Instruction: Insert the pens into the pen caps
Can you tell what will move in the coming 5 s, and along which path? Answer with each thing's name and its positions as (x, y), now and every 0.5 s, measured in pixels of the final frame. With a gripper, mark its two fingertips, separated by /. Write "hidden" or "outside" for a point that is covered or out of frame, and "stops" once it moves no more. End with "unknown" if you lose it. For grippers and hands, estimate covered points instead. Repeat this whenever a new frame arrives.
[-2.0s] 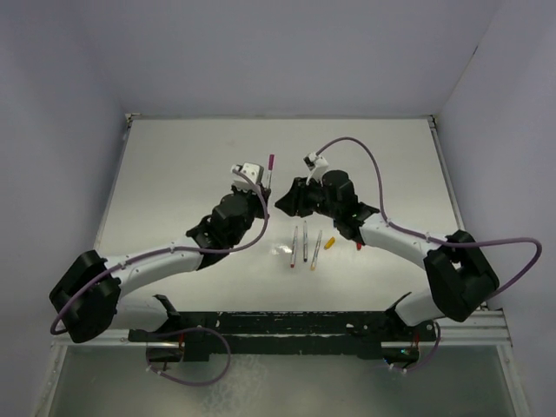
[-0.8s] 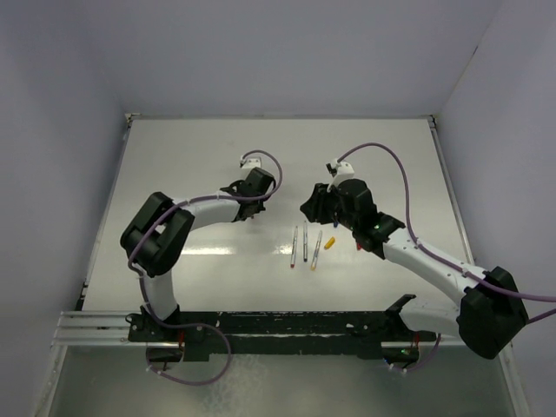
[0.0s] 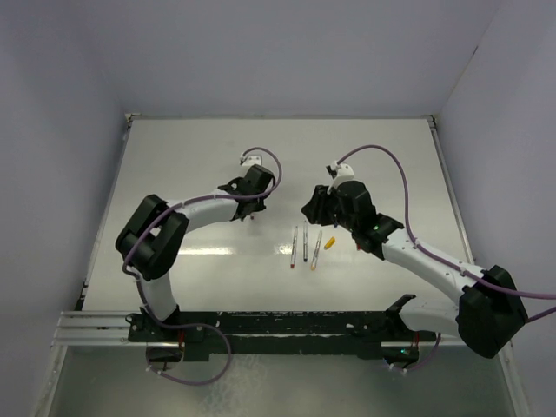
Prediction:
white pen with red end: (294, 247) (294, 247) (294, 247) (294, 247) (293, 246) (291, 245) (291, 244) (284, 251) (278, 252) (277, 249) (280, 247)
robot's left gripper: (251, 202)/(257, 202) (264, 200)/(272, 201) (281, 231)/(290, 234) (286, 246)/(297, 250) (290, 250)/(296, 253) (284, 254)/(289, 256) (288, 255)/(288, 255) (280, 260)/(280, 260) (280, 255)/(280, 255) stops
robot's right gripper: (303, 208)/(313, 207) (329, 200)/(346, 203) (357, 211)/(371, 217) (358, 216)/(371, 221) (356, 215)/(369, 221) (357, 216)/(369, 221) (355, 216)/(368, 221) (354, 233)/(365, 238) (354, 239)/(365, 244) (358, 238)/(360, 239) (356, 235)/(357, 235)

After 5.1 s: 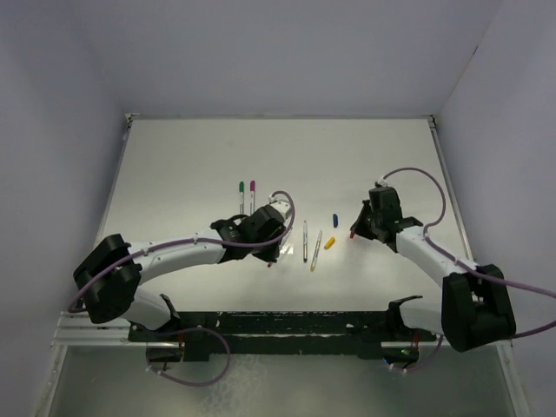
white pen with red end: (281, 247) (289, 233) (301, 225) (307, 218) (310, 214) (310, 214) (310, 214) (307, 213) (302, 213) hidden (275, 256)
red pen cap: (353, 232) (342, 197) (329, 186) (325, 184) (322, 182) (322, 183) (321, 185) (314, 189) (307, 191) hidden (274, 237)
robot's left gripper: (278, 254)/(278, 254) (287, 243)/(287, 243) (301, 231)/(301, 231) (305, 227)/(305, 227) (308, 224)/(308, 224) (308, 224)/(308, 224) (308, 223)/(308, 223) (307, 222)/(307, 222) (301, 217)/(301, 217) (295, 203)/(295, 203) (296, 173)/(296, 173)
robot's right gripper: (353, 228)/(354, 229) (342, 193)/(343, 194) (329, 178)/(329, 178) (325, 179)/(325, 179) (324, 180)/(325, 180) (324, 179)/(325, 179) (323, 182)/(323, 182) (316, 187)/(317, 187) (306, 190)/(306, 190) (298, 196)/(299, 196) (296, 219)/(296, 219)

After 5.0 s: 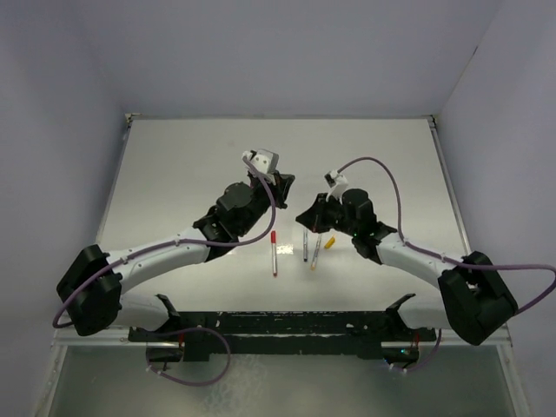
white pen with red end: (275, 256) (275, 256) (275, 256) (276, 253) (277, 238) (269, 205) (264, 199) stops
red pen cap: (274, 237) (274, 237) hidden hidden hidden hidden hidden hidden hidden (263, 182) (263, 182)
robot's left gripper: (294, 175)/(294, 175) (274, 219)/(283, 222) (272, 250)/(282, 254) (271, 257)/(277, 259) (276, 240)/(276, 240) (270, 206)/(270, 206) (265, 199)/(265, 199) (262, 199)/(268, 199) (271, 190)/(281, 190) (296, 222)/(308, 226) (295, 236)/(308, 242)
robot's right gripper: (297, 217)/(297, 217) (312, 210)/(324, 209) (319, 207)/(331, 207) (319, 207)/(331, 208) (319, 207)/(331, 208) (324, 208)/(336, 209) (324, 212)/(336, 213) (324, 215)/(336, 216) (338, 216)/(350, 218) (349, 211)/(360, 214) (358, 208)/(369, 212)

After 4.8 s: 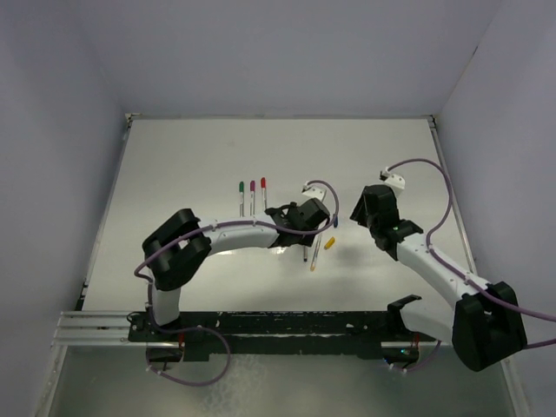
white pen with dark blue end: (305, 242) (305, 242) (302, 240) (299, 238) (297, 238) (285, 240) (277, 243) (279, 238) (282, 237) (283, 236) (288, 229)
blue pen cap: (335, 221) (335, 221) (335, 221) (335, 221) (335, 221) (335, 221) (335, 221) (335, 221) (335, 221) (335, 216) (329, 195)
robot's left gripper: (296, 231)/(309, 236) (296, 238)/(309, 244) (293, 241)/(303, 246) (292, 239)/(299, 243) (296, 243)/(297, 243) (280, 245)/(281, 245) (275, 243)/(276, 243) (277, 242)/(278, 243) (281, 242)/(282, 242) (281, 241)/(282, 242) (284, 238)/(285, 238)
robot's right gripper: (356, 208)/(367, 212) (358, 208)/(369, 212) (357, 209)/(368, 214) (356, 210)/(367, 214) (354, 211)/(365, 215) (347, 214)/(357, 217) (335, 209)/(346, 210) (332, 214)/(342, 214) (332, 218)/(342, 218) (337, 216)/(337, 216) (333, 206)/(333, 206)

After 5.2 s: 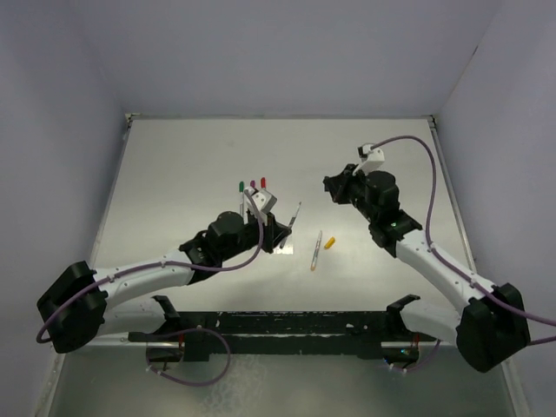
white pen with dark blue end: (291, 226) (302, 214) (305, 210) (306, 208) (306, 208) (306, 208) (304, 206) (301, 205) (299, 203) (292, 205) (283, 200)
blue pen cap: (326, 185) (318, 179) (316, 176) (315, 176) (315, 177) (310, 184) (307, 185) (304, 184) (302, 183) (294, 185) hidden
robot's left gripper: (290, 229)/(291, 230) (303, 218)/(303, 218) (304, 215)/(305, 216) (306, 214)/(306, 215) (306, 213)/(307, 214) (306, 211)/(307, 212) (306, 208)/(306, 209) (303, 202)/(304, 203) (299, 203)/(300, 204) (292, 202)/(292, 202) (290, 198)/(291, 199)
robot's right gripper: (326, 180)/(326, 180) (318, 173)/(318, 173) (318, 171)/(318, 171) (317, 171)/(317, 171) (317, 172)/(317, 172) (312, 179)/(312, 179) (309, 183)/(309, 183) (306, 181)/(306, 181) (301, 182)/(301, 182) (312, 173)/(325, 170) (331, 186)/(344, 185)

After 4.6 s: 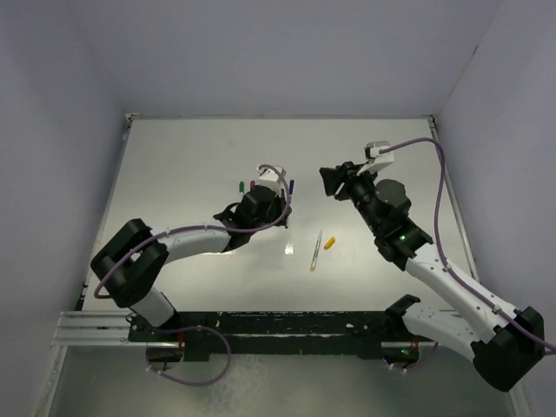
white pen with dark blue end: (289, 206) (281, 199) (276, 195) stops
blue pen cap: (291, 187) hidden hidden hidden hidden (276, 179) stops
white pen with yellow end: (316, 250) (316, 250) (316, 250) (316, 250) (316, 250) (316, 250) (316, 248) (312, 247) (304, 244) hidden (268, 255)
robot's left gripper: (289, 208)/(290, 208) (286, 198)/(286, 198) (275, 196)/(276, 196) (273, 196)/(280, 196) (294, 203)/(303, 205) (304, 241)/(312, 246) (311, 247)/(320, 254) (307, 245)/(317, 251) (298, 249)/(298, 249) (287, 247)/(287, 247) (268, 257)/(268, 257)
robot's right gripper: (322, 168)/(335, 166) (331, 191)/(345, 190) (331, 198)/(344, 198) (332, 197)/(347, 198) (340, 214)/(356, 218) (348, 224)/(363, 230) (349, 226)/(363, 232) (348, 225)/(362, 231) (347, 226)/(360, 231) (340, 232)/(350, 235) (331, 236)/(341, 239)

